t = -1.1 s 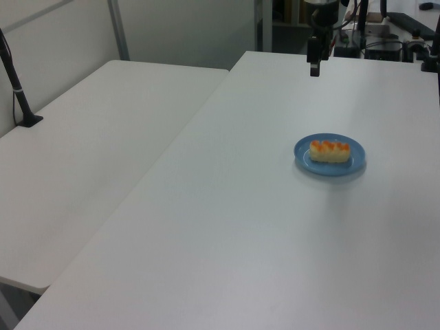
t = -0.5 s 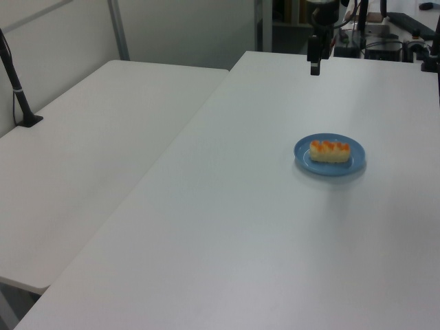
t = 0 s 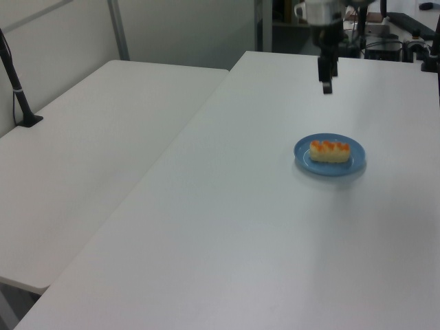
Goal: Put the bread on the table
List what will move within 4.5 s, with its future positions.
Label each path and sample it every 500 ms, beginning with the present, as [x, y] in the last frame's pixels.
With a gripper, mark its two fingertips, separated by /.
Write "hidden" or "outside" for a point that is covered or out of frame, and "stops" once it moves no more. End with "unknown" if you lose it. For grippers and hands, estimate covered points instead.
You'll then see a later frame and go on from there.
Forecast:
yellow bread with orange top: [330, 152] [330, 152] [330, 152] [330, 144] [327, 119] [337, 105] [338, 109] stops
gripper: [335, 80]/[330, 96] [343, 128]/[339, 145] [336, 141]/[333, 155] [337, 145]/[336, 150] [330, 114]/[329, 118] [341, 100]/[340, 103] [345, 107]/[343, 113] [336, 87]/[332, 101] [313, 80]/[304, 96] [325, 60]/[315, 75]

